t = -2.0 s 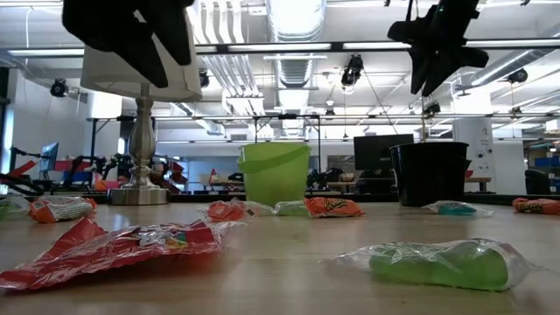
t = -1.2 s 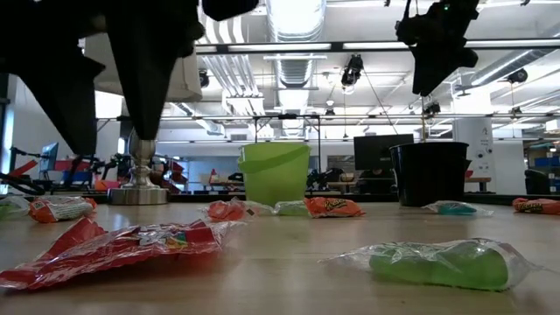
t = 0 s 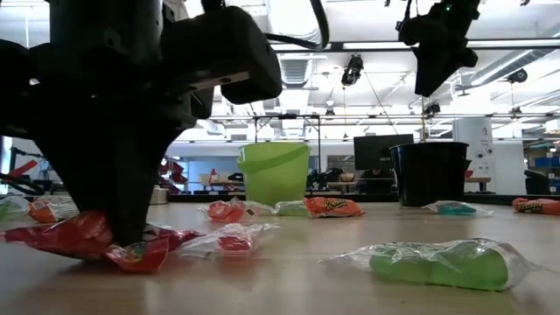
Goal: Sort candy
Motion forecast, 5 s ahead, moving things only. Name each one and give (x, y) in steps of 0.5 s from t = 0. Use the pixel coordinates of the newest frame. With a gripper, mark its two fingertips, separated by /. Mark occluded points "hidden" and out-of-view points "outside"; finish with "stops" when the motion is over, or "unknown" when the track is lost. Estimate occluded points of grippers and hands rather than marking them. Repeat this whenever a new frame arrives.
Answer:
red Skittles packet: (103, 242) (175, 81) (231, 100) (253, 96) hidden hidden hidden hidden hidden hidden hidden
robot's left gripper: (118, 250)/(122, 250) (177, 92)/(177, 92) (231, 98)/(231, 98) (252, 94)/(252, 94) (268, 101)/(270, 101) (263, 103)/(271, 103) (265, 77)/(271, 76) (263, 54)/(268, 52) (258, 37)/(263, 35) (256, 31)/(260, 29) (256, 31)/(260, 28)
robot's right gripper: (419, 94)/(425, 96) (420, 94)/(425, 96) (417, 93)/(422, 96) (416, 93)/(421, 96) (416, 93)/(421, 96) (415, 93)/(421, 96) (398, 75)/(399, 82) (376, 101)/(376, 104) (357, 115)/(353, 120) (341, 138)/(337, 143) (347, 134)/(342, 140)

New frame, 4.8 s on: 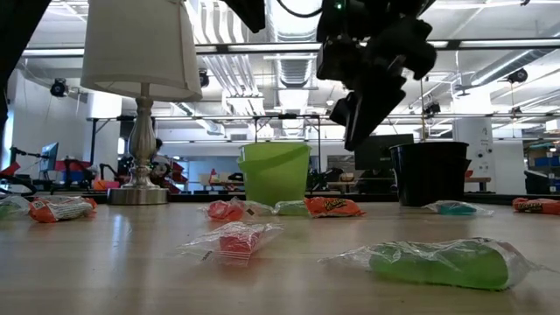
robot's right gripper: (352, 138)/(347, 144) (345, 136)/(341, 142) (358, 142)/(354, 147) (339, 141)/(337, 146) (327, 136)/(325, 141) (327, 135)/(324, 139) (319, 131)/(318, 135) (326, 130)/(323, 136) (332, 165)/(328, 169) (332, 192)/(327, 195) (335, 208)/(333, 209)

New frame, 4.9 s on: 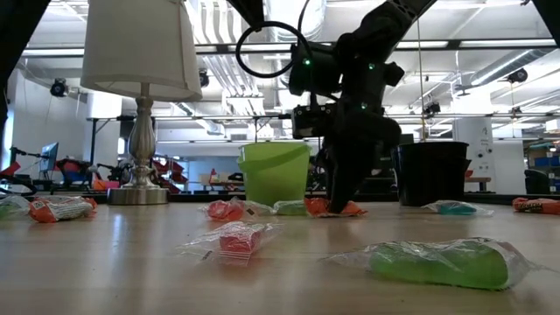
orange Reese's candy: (334, 207) (352, 189) (371, 148) (396, 125) hidden hidden hidden hidden hidden hidden hidden
robot's left gripper: (258, 30)/(260, 27) (258, 30)/(260, 27) (258, 28)/(259, 24) (259, 28)/(259, 24) (259, 28)/(259, 24) (258, 28)/(259, 24) (258, 27)/(260, 20) (202, 22)/(208, 11) (117, 64)/(127, 59) (71, 124)/(86, 124) (63, 167)/(86, 167)
robot's right gripper: (334, 210)/(331, 212) (350, 194)/(350, 194) (370, 143)/(370, 143) (398, 124)/(398, 123) (417, 132)/(418, 131) (417, 133)/(423, 130) (409, 128)/(415, 126) (409, 128)/(416, 127) (405, 127)/(413, 128) (409, 128)/(416, 128) (416, 128)/(422, 129)

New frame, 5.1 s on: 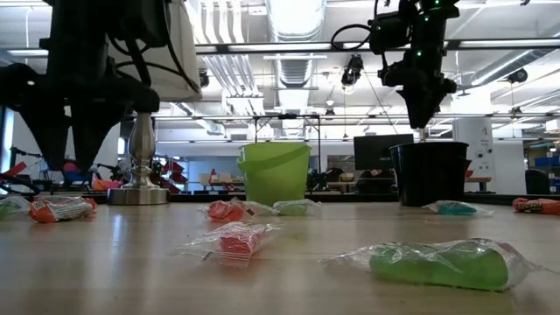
orange candy with white label: (60, 211) (60, 211) (55, 211) (69, 194) (154, 129) (217, 70) (239, 55) (254, 43) (269, 29) (278, 24) (280, 26)
robot's left gripper: (59, 170)/(83, 171) (46, 192)/(73, 192) (30, 218)/(58, 217) (46, 211)/(54, 211) (153, 141)/(157, 138) (223, 70)/(227, 66) (240, 74)/(243, 71) (262, 29)/(265, 25) (268, 38)/(271, 35) (285, 28)/(288, 25) (285, 30)/(288, 27)
robot's right gripper: (416, 128)/(422, 129) (416, 128)/(422, 129) (404, 115)/(410, 117) (396, 106)/(403, 108) (387, 90)/(390, 95) (382, 83)/(384, 91) (382, 86)/(385, 93) (371, 83)/(371, 87) (322, 20)/(320, 39) outside/(301, 19) (289, 8)/(287, 28)

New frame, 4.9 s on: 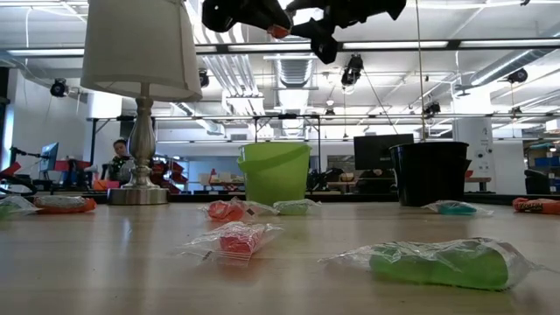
orange candy with white label: (280, 26) (280, 28) (280, 31) (312, 55) (365, 93) (407, 124) hidden hidden hidden hidden hidden
robot's left gripper: (285, 30)/(288, 27) (285, 34)/(288, 31) (284, 35)/(287, 32) (267, 51)/(272, 46) (244, 68)/(247, 65) (237, 72)/(239, 69) (237, 72)/(240, 69) (236, 75)/(240, 73) (251, 117)/(254, 119) (283, 143)/(284, 143) (287, 179)/(288, 179)
robot's right gripper: (289, 9)/(288, 29) (283, 12)/(283, 26) (283, 19)/(283, 21) (290, 37)/(291, 39) (349, 107)/(350, 107) (402, 122)/(403, 122) (421, 123)/(423, 122) (419, 124)/(425, 122) (417, 124)/(423, 122) stops

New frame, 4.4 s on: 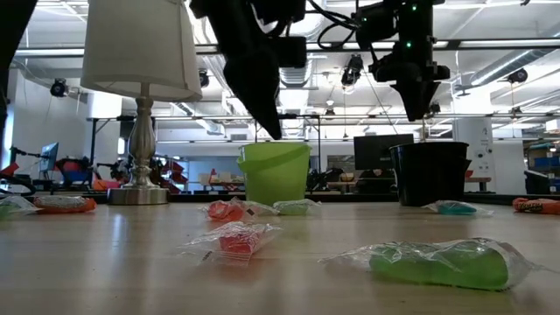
green candy in clear wrapper: (296, 208) (296, 208) (296, 208) (296, 207) (293, 201) (285, 176) (236, 127) (197, 54) (82, 17) hidden hidden
robot's left gripper: (279, 138)/(279, 138) (287, 173)/(289, 172) (293, 192)/(295, 192) (295, 211)/(298, 213) (293, 209)/(293, 209) (287, 179)/(287, 179) (236, 131)/(236, 131) (197, 61)/(197, 61) (78, 18)/(78, 18) outside outside

